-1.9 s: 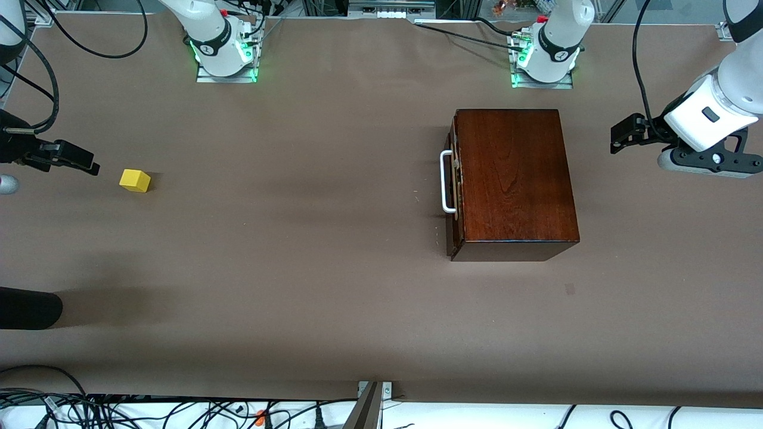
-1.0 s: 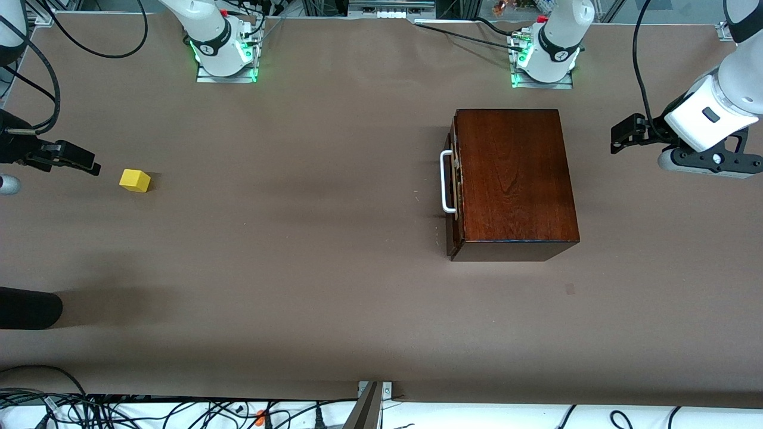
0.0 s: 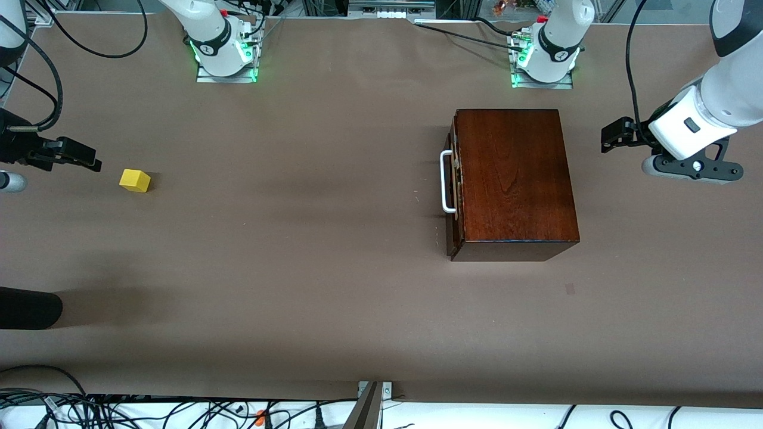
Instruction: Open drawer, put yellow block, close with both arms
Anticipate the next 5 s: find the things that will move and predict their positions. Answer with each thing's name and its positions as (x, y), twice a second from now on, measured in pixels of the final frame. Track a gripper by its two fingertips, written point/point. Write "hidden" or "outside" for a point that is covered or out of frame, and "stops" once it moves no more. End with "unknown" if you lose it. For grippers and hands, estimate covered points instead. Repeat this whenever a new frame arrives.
robot's left gripper: (604, 148)/(651, 154) (596, 146)/(642, 153) (561, 143)/(606, 155) (478, 163)/(519, 173) (445, 178)/(482, 188) (425, 171)/(459, 184) (419, 169)/(453, 179) stops
robot's right gripper: (53, 166)/(97, 167) (66, 170)/(110, 170) (66, 170)/(110, 170) (65, 172)/(109, 172) (71, 173)/(114, 172) (70, 173)/(114, 172) (69, 175)/(113, 175) (68, 177)/(113, 176) (66, 177)/(111, 176) (61, 172)/(106, 171) (67, 175)/(111, 174)

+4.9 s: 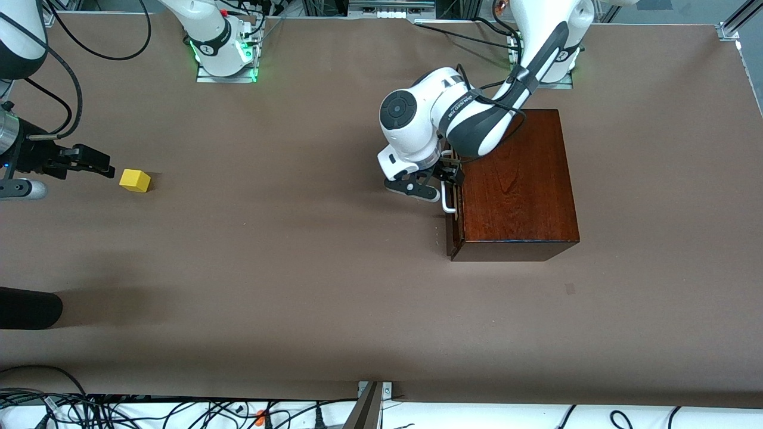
wooden drawer with white handle: (503, 182) (499, 182) (495, 182) (491, 182) (483, 182) (474, 182) (467, 182) (464, 182) stops
robot's left gripper: (420, 175)/(451, 183) (415, 174)/(446, 182) (413, 176)/(444, 182) (401, 176)/(433, 181) (392, 177)/(424, 181) (379, 177)/(411, 182) (375, 179)/(407, 184) (375, 179)/(407, 184) (370, 175)/(402, 180) (370, 176)/(405, 181) (424, 173)/(465, 177)
robot's right gripper: (66, 174)/(111, 173) (68, 175)/(112, 174) (68, 175)/(112, 174) (68, 175)/(112, 174) (68, 175)/(112, 174) (66, 175)/(110, 174) (16, 168)/(60, 165) (66, 157)/(101, 156) (99, 169)/(131, 171) (109, 172)/(139, 178) (117, 173)/(146, 178)

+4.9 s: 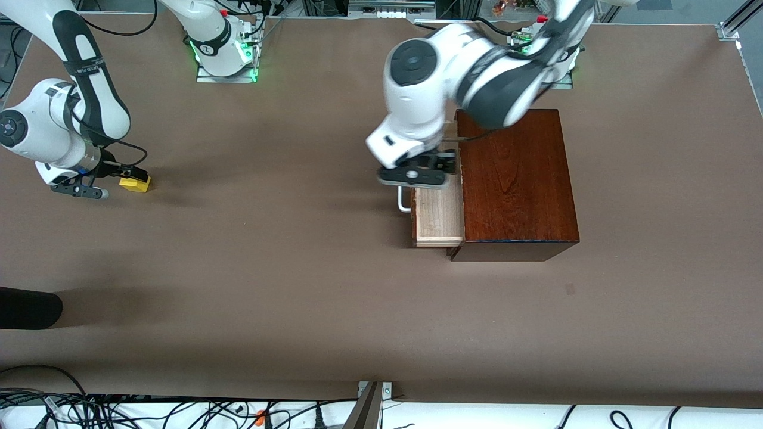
yellow block: (135, 180) (134, 180) (123, 176) (112, 173) (148, 167) (274, 149) (372, 149) (419, 158) (431, 168) stops
robot's left gripper: (403, 173)/(442, 177) (482, 175)/(526, 183) (566, 168)/(612, 182) (608, 157)/(657, 165) (611, 154)/(658, 155) (613, 151)/(661, 152) stops
robot's right gripper: (115, 173)/(144, 178) (118, 173)/(146, 179) (118, 177)/(135, 180) (72, 172)/(93, 174) (138, 159)/(160, 168) (266, 139)/(280, 158) (378, 135)/(384, 156) (423, 148)/(425, 168) (434, 155)/(436, 174) (435, 161)/(436, 179) (429, 149)/(432, 183)

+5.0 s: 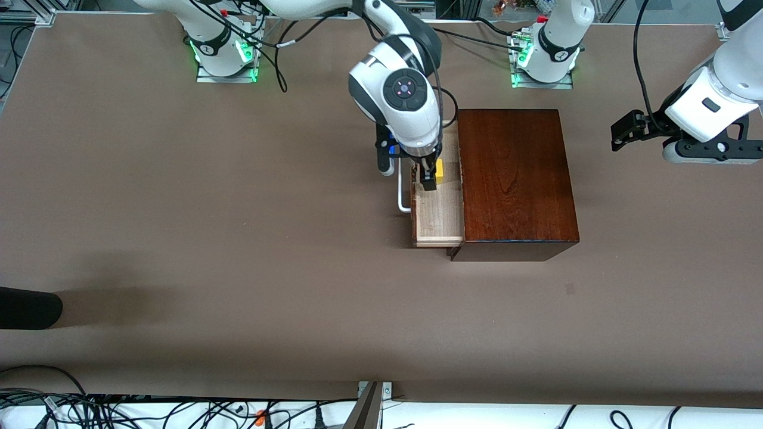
wooden drawer with white handle: (460, 182) (460, 182) (460, 182) (460, 182) (460, 182) (460, 182) (460, 182) (461, 182) (469, 182) (485, 182) (501, 182)
robot's left gripper: (614, 146)/(662, 148) (614, 146)/(662, 148) (606, 140)/(654, 147) (565, 119)/(606, 140) (494, 132)/(520, 163) (419, 144)/(428, 180) (382, 151)/(380, 185) (381, 159)/(376, 190) (406, 163)/(401, 195) (433, 165)/(431, 198) (441, 167)/(439, 200)
robot's right gripper: (429, 149)/(432, 183) (351, 127)/(365, 167) (216, 140)/(253, 165) (122, 149)/(168, 157) (67, 162)/(111, 163) (64, 158)/(110, 158) stops

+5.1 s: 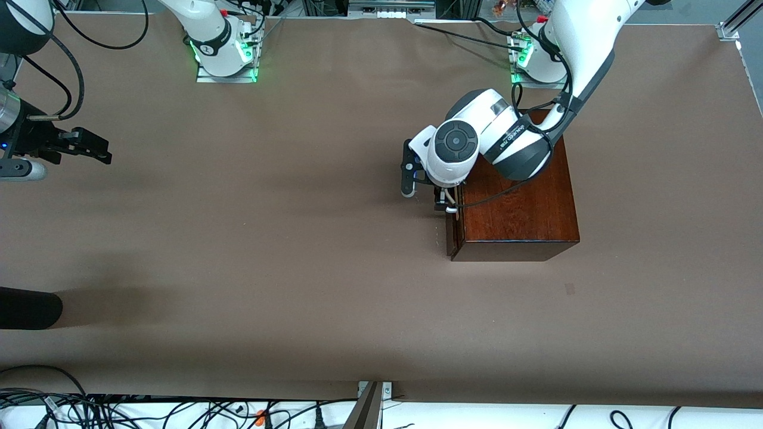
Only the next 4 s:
robot's left gripper: (441, 167)/(439, 200) (434, 160)/(434, 195) (471, 138)/(484, 177) (531, 136)/(558, 172) (592, 147)/(636, 173) (606, 153)/(656, 159) (620, 155)/(670, 159) stops

